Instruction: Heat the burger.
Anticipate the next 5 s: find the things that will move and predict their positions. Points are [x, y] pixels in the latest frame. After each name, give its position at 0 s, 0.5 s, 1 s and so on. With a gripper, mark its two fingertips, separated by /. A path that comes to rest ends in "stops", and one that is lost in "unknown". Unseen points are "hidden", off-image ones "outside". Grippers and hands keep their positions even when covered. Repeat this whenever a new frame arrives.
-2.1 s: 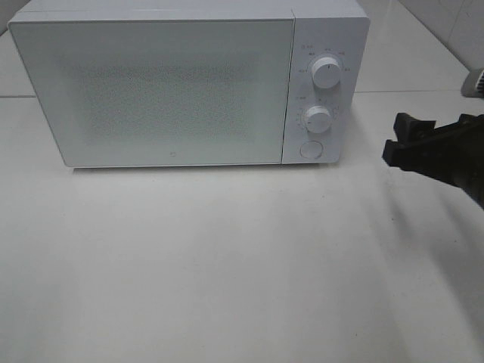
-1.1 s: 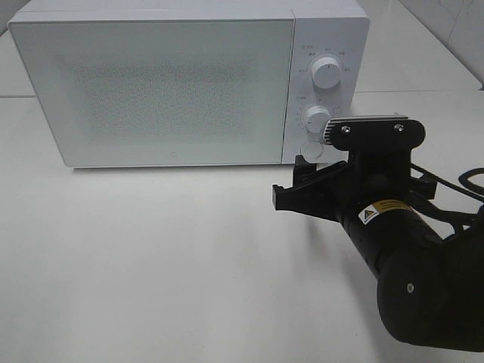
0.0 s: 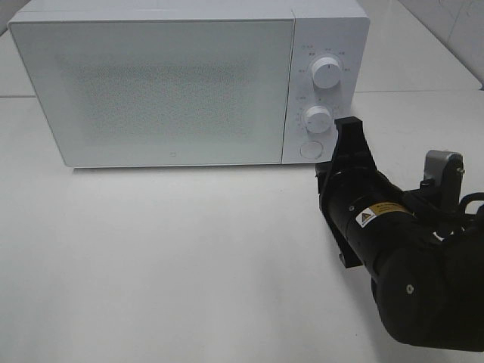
white microwave door: [157, 94] [157, 94] [157, 94] [157, 94] [157, 94] [157, 94] [157, 94] [157, 94] [137, 127] [100, 164] [73, 180]
right gripper: [330, 166]/[330, 172] [336, 162]/[336, 168] [329, 158]/[329, 164] [322, 154]/[322, 160] [313, 151]/[313, 157] [312, 147]/[312, 153] [310, 147]/[310, 153] stops

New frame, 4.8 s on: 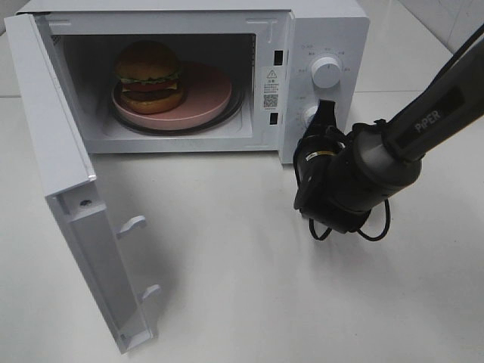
right gripper: [309, 145]/[309, 150] [306, 148]/[306, 154] [294, 149]/[291, 154] [291, 146]/[290, 170] [291, 142]/[292, 189] [285, 131]/[291, 198] [269, 109]/[284, 193] [254, 87]/[278, 187] [231, 64]/[258, 172] [210, 61]/[233, 160] [189, 61]/[208, 148]

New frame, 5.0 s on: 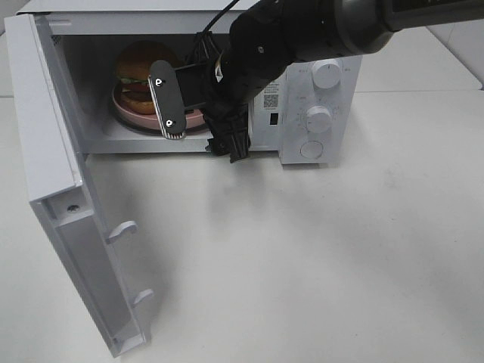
burger: [149, 77] [149, 77] [149, 77] [149, 77] [149, 77] [150, 78] [152, 79] [145, 82] [147, 97] [154, 111] [180, 124]
pink plate: [172, 96] [172, 96] [172, 96] [172, 96] [172, 97] [174, 98] [177, 99] [172, 102] [176, 115] [186, 130] [214, 144]
right gripper: [189, 61]/[208, 148] [182, 62]/[197, 145] [174, 64]/[185, 141] [170, 70]/[179, 144] [175, 91]/[179, 120] [180, 95]/[182, 111] [184, 93]/[185, 106] [179, 88]/[181, 101] [183, 91]/[185, 105] [195, 98]/[198, 111] [229, 110]/[232, 124]

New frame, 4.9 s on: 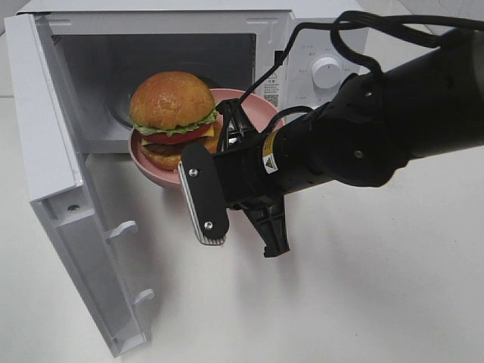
burger: [174, 121] [205, 138] [245, 157] [306, 159] [374, 157] [439, 155] [482, 154] hidden hidden hidden hidden
pink plate: [207, 141] [240, 160] [285, 182] [343, 189] [404, 193] [460, 194] [482, 185] hidden hidden [482, 278] [482, 273]
right gripper: [220, 106]/[223, 120] [263, 126]/[265, 141] [322, 152]/[323, 169] [380, 164]/[380, 181] [438, 171]/[438, 188] [482, 178]/[482, 194] outside outside outside [468, 266]/[458, 277] [468, 263]/[448, 283]

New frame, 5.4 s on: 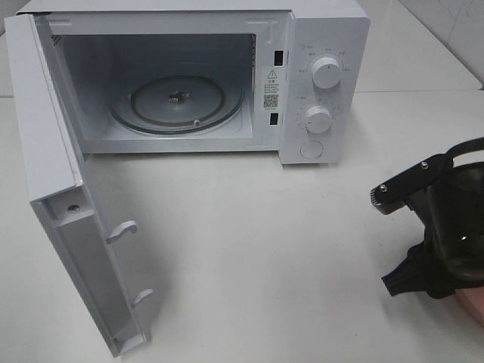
right gripper: [469, 261]/[437, 289] [465, 242]/[437, 300] outside outside outside outside outside outside outside outside outside

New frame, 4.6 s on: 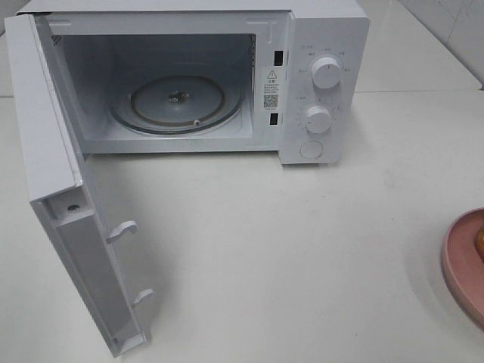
white microwave door: [68, 182] [68, 182] [68, 182] [68, 182] [71, 181] [84, 176] [136, 138] [158, 98] stops
left gripper: outside outside outside outside outside outside [94, 135]/[98, 139] [150, 115]/[155, 119] [184, 96]/[189, 99] [217, 80]/[223, 83] [244, 76]/[251, 78]

